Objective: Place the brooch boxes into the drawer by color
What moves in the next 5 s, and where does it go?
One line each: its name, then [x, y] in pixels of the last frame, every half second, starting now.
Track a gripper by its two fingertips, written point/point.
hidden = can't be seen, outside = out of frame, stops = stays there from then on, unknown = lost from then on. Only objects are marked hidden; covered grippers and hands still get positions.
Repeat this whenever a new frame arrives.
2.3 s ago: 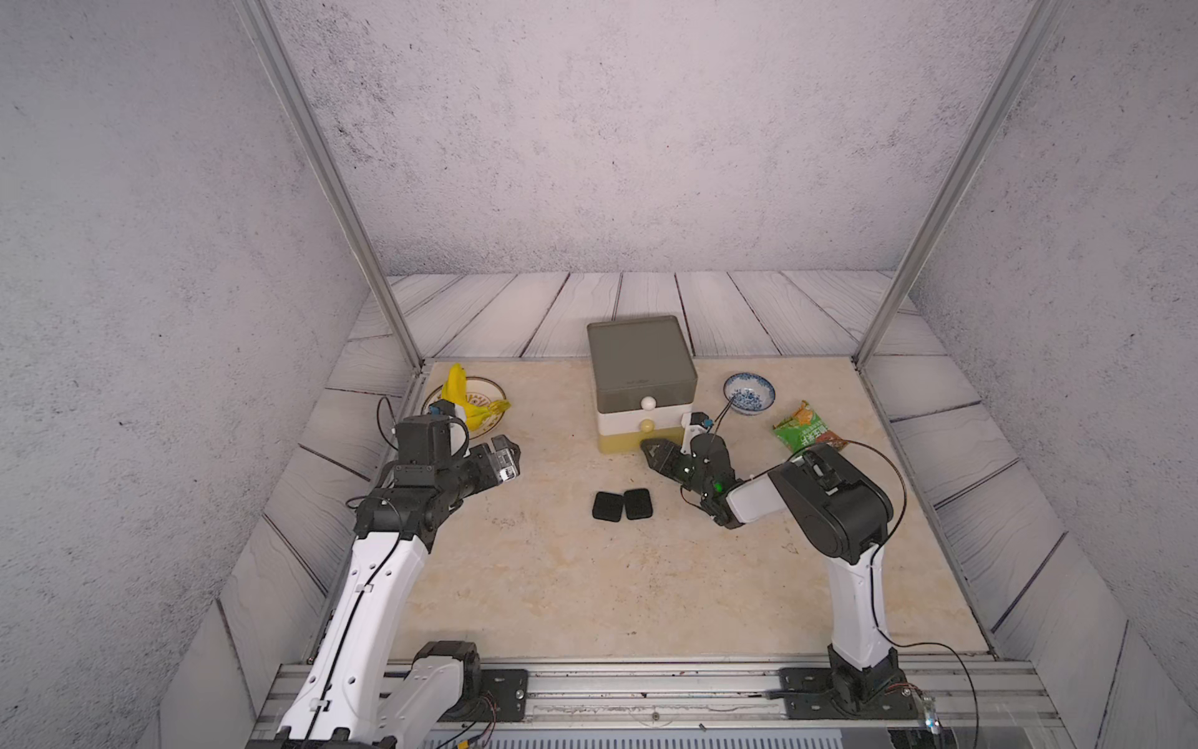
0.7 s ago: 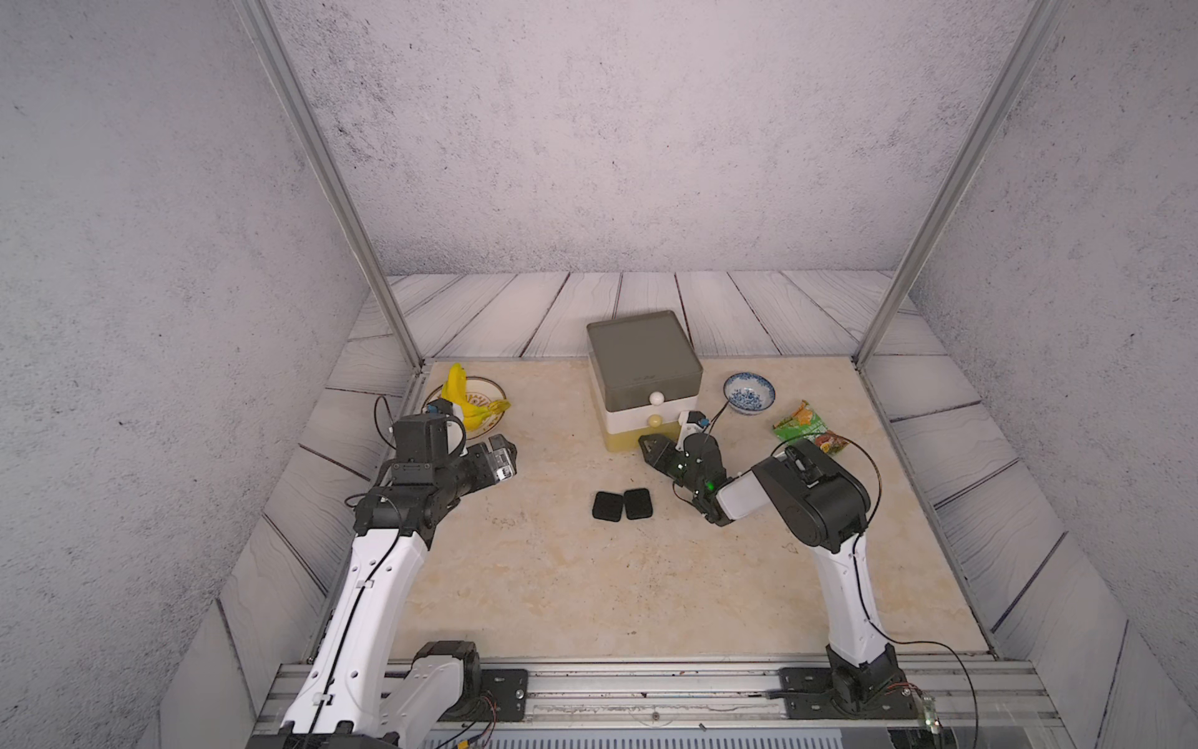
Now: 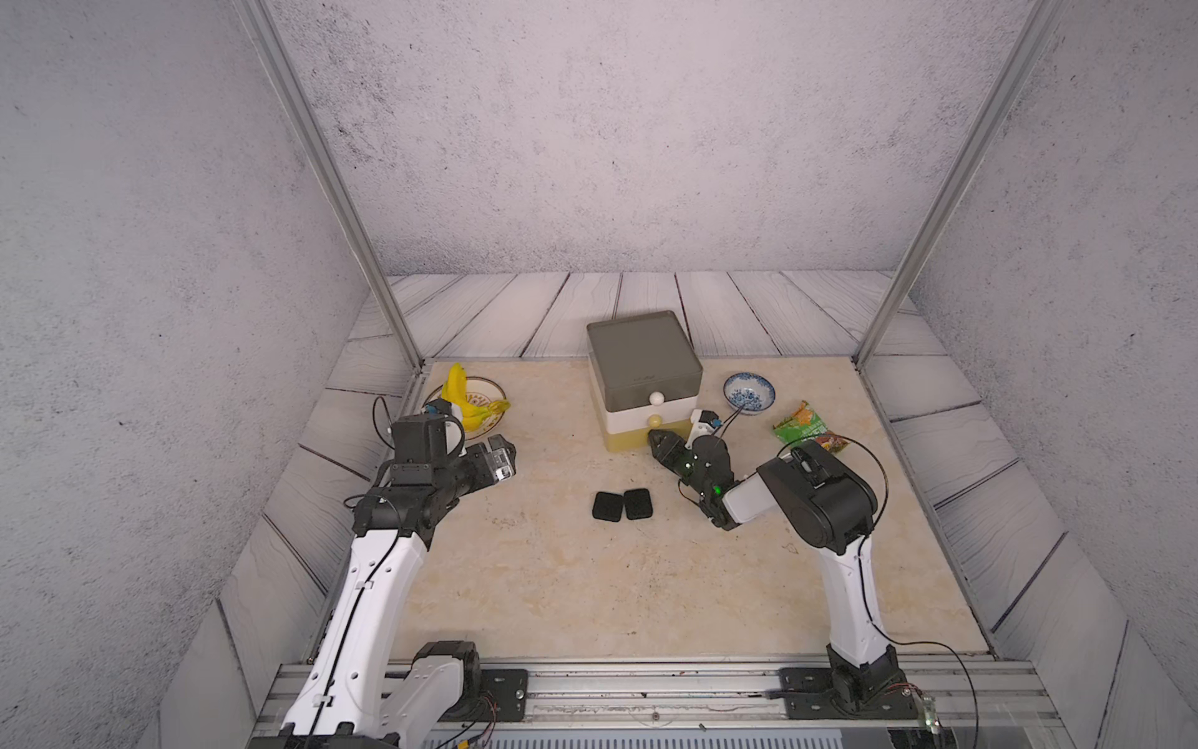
yellow drawer: [648, 433] [648, 433] [648, 433] [648, 433] [648, 433] [650, 436] [654, 449] [657, 457] stops
robot's right gripper: [649, 432]/[659, 439] [649, 433]/[658, 440] [648, 433]/[657, 440] [647, 437]/[657, 445] [647, 436]/[655, 443] [650, 441]/[657, 446] [661, 467]/[668, 473] [660, 487]/[669, 493] [656, 480]/[676, 486] [637, 510]/[667, 506] [629, 513]/[661, 507]

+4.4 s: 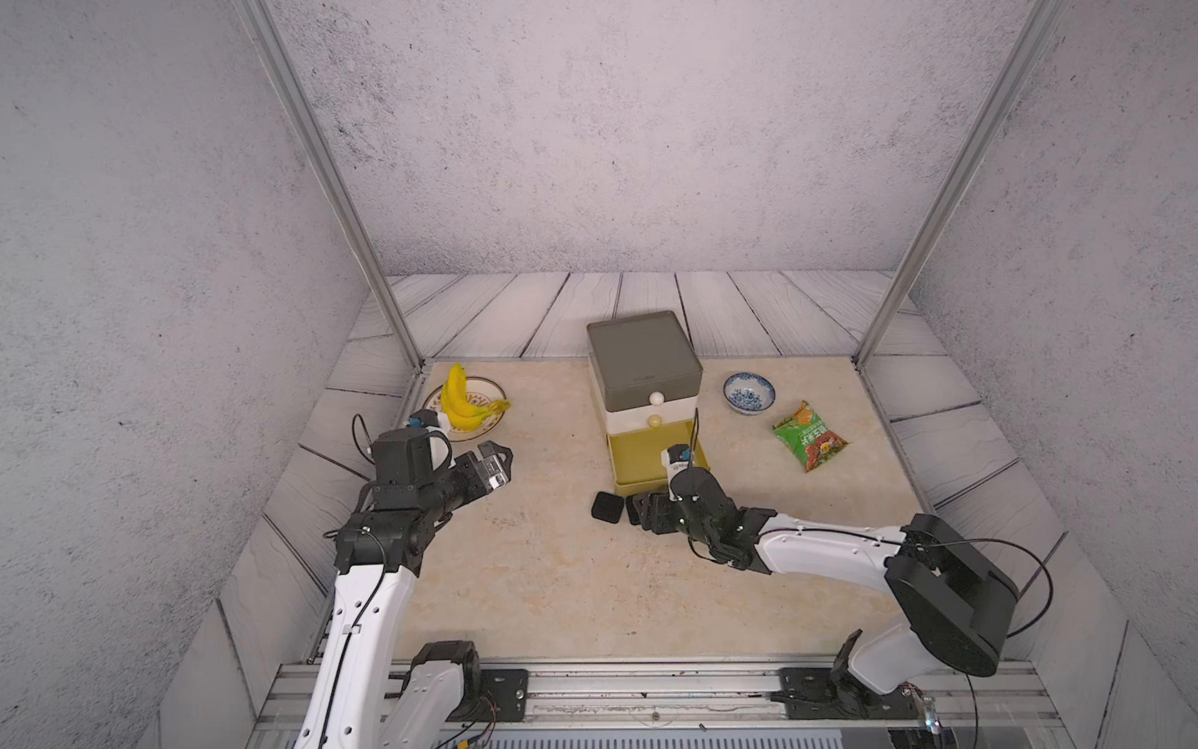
black brooch box: [640, 507] [640, 507] [638, 508] [636, 508] [636, 494] [639, 456] [627, 463] stops
robot's right gripper: [635, 500]/[665, 497] [630, 513]/[661, 507] [623, 516]/[654, 508] [627, 515]/[651, 509] [629, 499]/[654, 490] [630, 462]/[654, 456] [618, 468]/[640, 461] [615, 459]/[646, 447] [605, 501]/[640, 484] [596, 513]/[637, 512] [588, 508]/[632, 510]

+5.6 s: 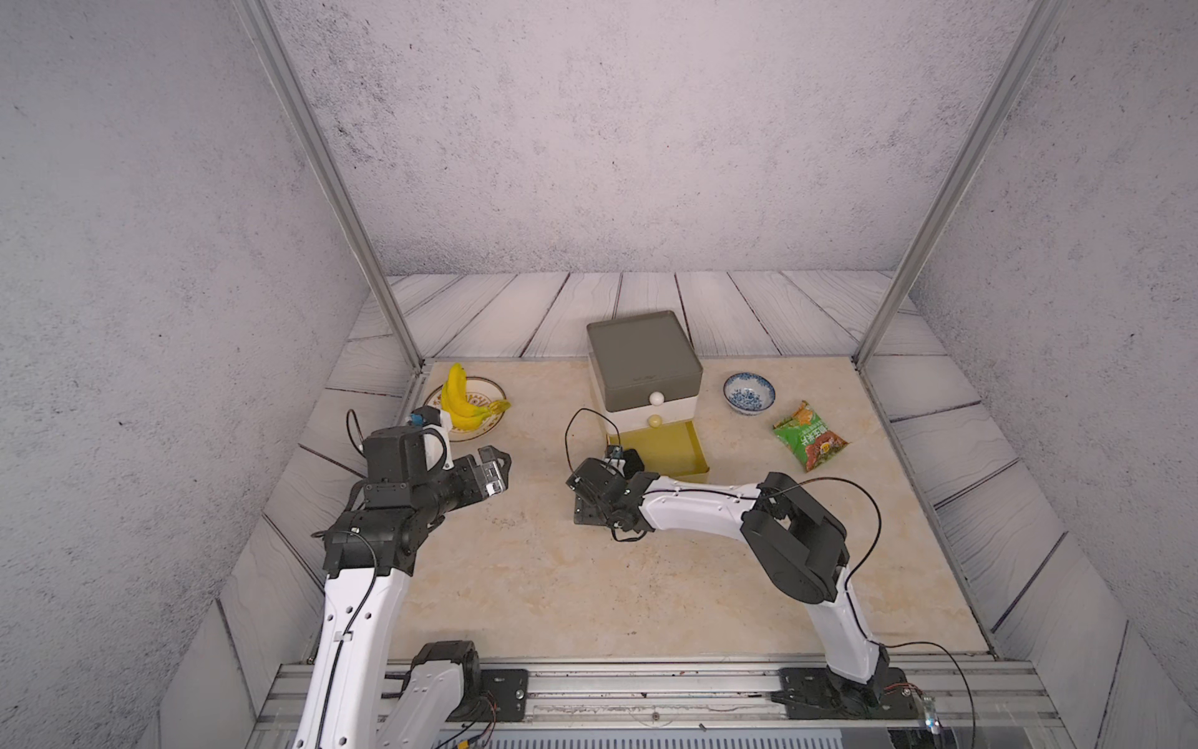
robot's right gripper: [581, 505]/[621, 508] [583, 505]/[614, 507] [577, 508]/[606, 508] [592, 493]/[622, 487] [667, 456]/[696, 451] [655, 460]/[681, 452] [650, 458]/[682, 448] [672, 462]/[706, 452] [666, 506]/[691, 504] [656, 492]/[671, 492] [659, 486]/[672, 486]

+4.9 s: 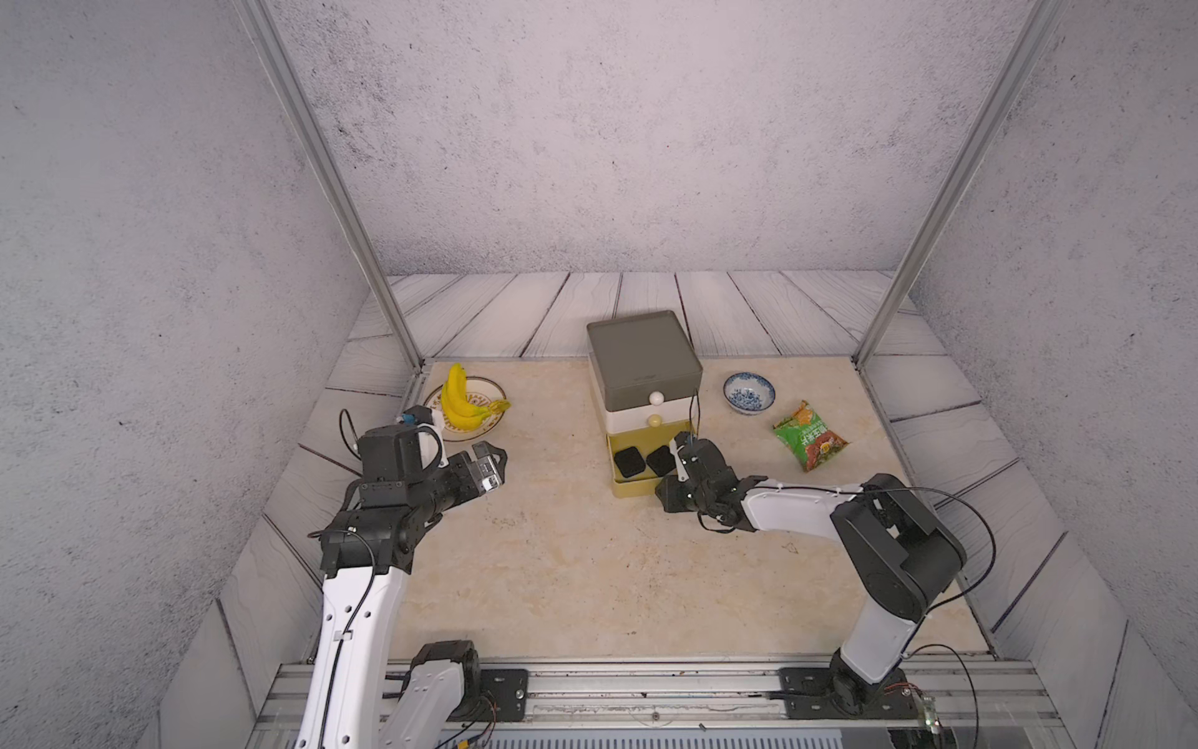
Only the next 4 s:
yellow drawer: [657, 459] [653, 446] [651, 442] [651, 442] [650, 438] stops
black brooch box: [629, 461] [627, 442] [627, 436] [627, 436] [627, 433] hidden hidden hidden hidden
black brooch box: [661, 461] [657, 436] [655, 433] [655, 433] [653, 429] hidden hidden hidden hidden
robot's left gripper: [458, 474]/[504, 454] [459, 468]/[505, 449] [461, 464]/[506, 445] [458, 468]/[504, 449] [456, 469]/[502, 450] [453, 469]/[500, 449] [439, 463]/[489, 445] [431, 479]/[479, 464] [443, 467]/[489, 458]
robot's right gripper: [658, 490]/[671, 489] [658, 461]/[670, 461] [661, 450]/[685, 450] [697, 455]/[698, 456] [686, 439]/[687, 439] [677, 435]/[678, 435] [687, 448]/[710, 462] [752, 416]/[801, 423] [790, 466]/[841, 468]

